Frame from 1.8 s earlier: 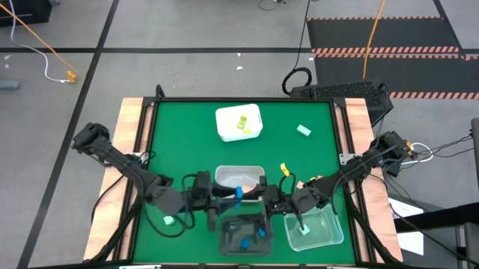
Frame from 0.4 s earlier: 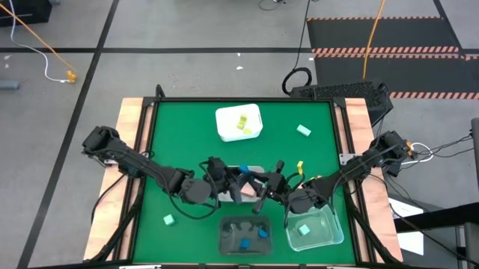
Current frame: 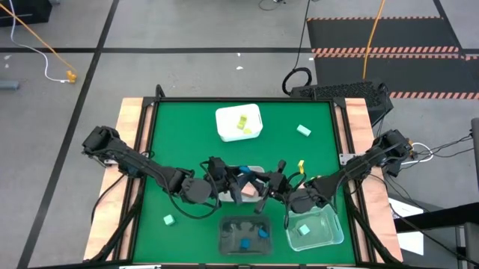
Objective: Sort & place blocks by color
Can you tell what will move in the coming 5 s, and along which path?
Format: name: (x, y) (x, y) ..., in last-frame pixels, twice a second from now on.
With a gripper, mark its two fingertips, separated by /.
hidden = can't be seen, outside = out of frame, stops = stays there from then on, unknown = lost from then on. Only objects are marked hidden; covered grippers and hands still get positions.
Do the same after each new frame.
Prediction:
blue rectangular block: (245, 172) (260, 193) (261, 205) (254, 215) (247, 224) (240, 232) (245, 237) (242, 246) stops
mint green cube: (169, 220) (169, 220) (169, 220) hidden hidden hidden hidden (169, 220) (169, 220) (175, 219) (181, 219)
robot's left gripper: (248, 167)/(254, 173) (247, 158)/(254, 165) (225, 172)/(232, 179) (207, 187)/(214, 195) (205, 188)/(212, 196) (204, 191)/(211, 199) (186, 203)/(191, 212) (165, 214)/(172, 221) (165, 216)/(171, 224) (164, 216)/(170, 223) (173, 221)/(178, 226)
robot's right gripper: (246, 174)/(247, 172) (259, 197)/(259, 195) (262, 210)/(261, 207) (257, 218)/(256, 215) (249, 224)/(248, 222) (241, 238)/(241, 235) (244, 240)/(245, 238) (241, 242)/(241, 233) (238, 228)/(237, 218) (237, 223)/(236, 213) (239, 219)/(238, 208)

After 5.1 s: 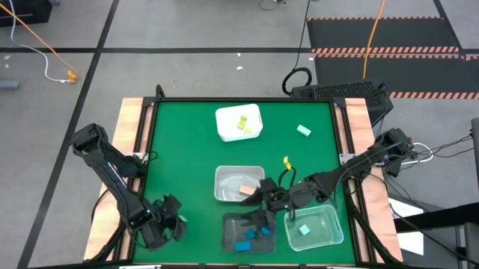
mint green cube: (182, 219) (212, 186) (232, 158) (252, 149) (253, 145) (254, 146) (257, 154) (260, 157) (272, 151) (293, 148) (309, 179)
robot's left gripper: (180, 220)/(184, 224) (214, 185)/(217, 190) (236, 155)/(237, 159) (255, 145)/(256, 147) (259, 145)/(259, 146) (261, 148)/(261, 149) (262, 155)/(261, 156) (262, 157)/(262, 158) (262, 155)/(262, 155) (262, 143)/(262, 144) (261, 133)/(262, 133)
robot's right gripper: (241, 216)/(239, 205) (246, 198)/(246, 184) (262, 173)/(264, 157) (265, 153)/(270, 138) (258, 159)/(260, 143) (255, 149)/(259, 134) (254, 151)/(257, 136) (244, 158)/(247, 146) (251, 156)/(252, 149) (281, 147)/(282, 140) (306, 198)/(305, 194)

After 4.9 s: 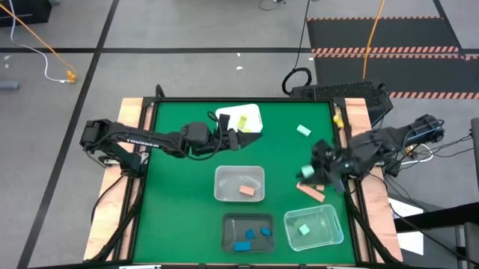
mint green cube: (308, 171) (314, 209) (313, 220) (304, 220) stops
yellow-green cylinder: (313, 182) (313, 182) (313, 182) (313, 182) (313, 182) hidden hidden (313, 182) (311, 181) (300, 174) (284, 152)
robot's left gripper: (261, 135)/(262, 135) (260, 130)/(262, 131) (262, 140)/(263, 142) (262, 147)/(263, 150) (262, 148)/(262, 151) (262, 148)/(262, 151) (262, 146)/(263, 148) (261, 139)/(263, 140) stops
robot's right gripper: (299, 185)/(297, 180) (315, 220)/(315, 216) (311, 228)/(313, 226) (309, 234)/(314, 230) (290, 211)/(290, 207) (287, 182)/(291, 175) (307, 182)/(309, 170) (311, 185)/(311, 172) (309, 184)/(311, 174) (302, 182)/(303, 177) (278, 157)/(279, 152)

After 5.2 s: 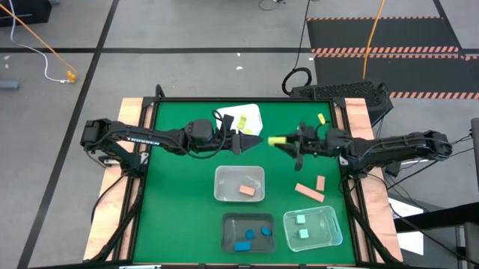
yellow-green cylinder: (277, 140) (277, 135) (265, 135) (257, 135) (255, 127) (254, 117) (252, 109) hidden hidden hidden (230, 119)
robot's left gripper: (261, 138)/(263, 141) (260, 134)/(262, 134) (260, 132)/(262, 130) (261, 134)/(262, 133) (261, 134)/(262, 134) (260, 124)/(261, 124) (257, 106)/(257, 106) (244, 119)/(248, 121) (222, 118)/(227, 120) (227, 122)/(232, 125) (226, 118)/(234, 123)
robot's right gripper: (274, 145)/(275, 140) (278, 137)/(278, 132) (261, 139)/(262, 133) (253, 139)/(254, 132) (253, 142)/(254, 128) (259, 142)/(261, 128) (260, 136)/(263, 123) (268, 129)/(277, 123) (275, 122)/(286, 120) (284, 121)/(295, 119) (292, 125)/(303, 122)

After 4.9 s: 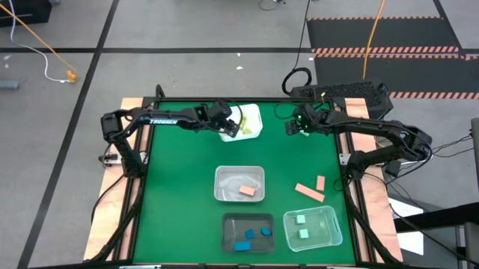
mint green rectangular block: (304, 130) (304, 129) (304, 128) (304, 127) (299, 120) (289, 106) (283, 102) (275, 114) (278, 129) (285, 171) (293, 214)
robot's left gripper: (225, 118)/(233, 123) (227, 107)/(236, 110) (224, 87)/(233, 90) (225, 89)/(234, 91) (229, 93)/(237, 97) (231, 102)/(238, 106) (235, 109)/(242, 113) (238, 114)/(245, 119) (240, 120)/(247, 126) (242, 134)/(249, 140) (247, 152)/(253, 156)
robot's right gripper: (292, 124)/(303, 121) (297, 131)/(308, 128) (298, 132)/(309, 130) (300, 134)/(309, 132) (300, 131)/(304, 131) (285, 105)/(287, 105) (281, 107)/(282, 107) (275, 120)/(275, 119) (279, 135)/(277, 134) (273, 173)/(271, 173) (289, 218)/(288, 215)

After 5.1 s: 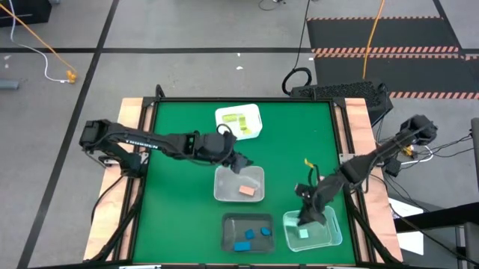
mint green rectangular block: (295, 223) (301, 230) (288, 232) stops
robot's left gripper: (248, 158)/(254, 162) (245, 172)/(251, 178) (245, 171)/(251, 176) (246, 163)/(252, 170) (246, 162)/(252, 169) (246, 156)/(252, 162) (246, 152)/(252, 158) (246, 153)/(252, 158) (245, 155)/(252, 160) stops
robot's right gripper: (296, 224)/(296, 221) (313, 233)/(313, 229) (308, 238)/(306, 231) (277, 200)/(275, 192) (267, 162)/(270, 153) (302, 172)/(308, 165) (305, 184)/(310, 176) (300, 187)/(304, 179) (297, 189)/(301, 181) stops

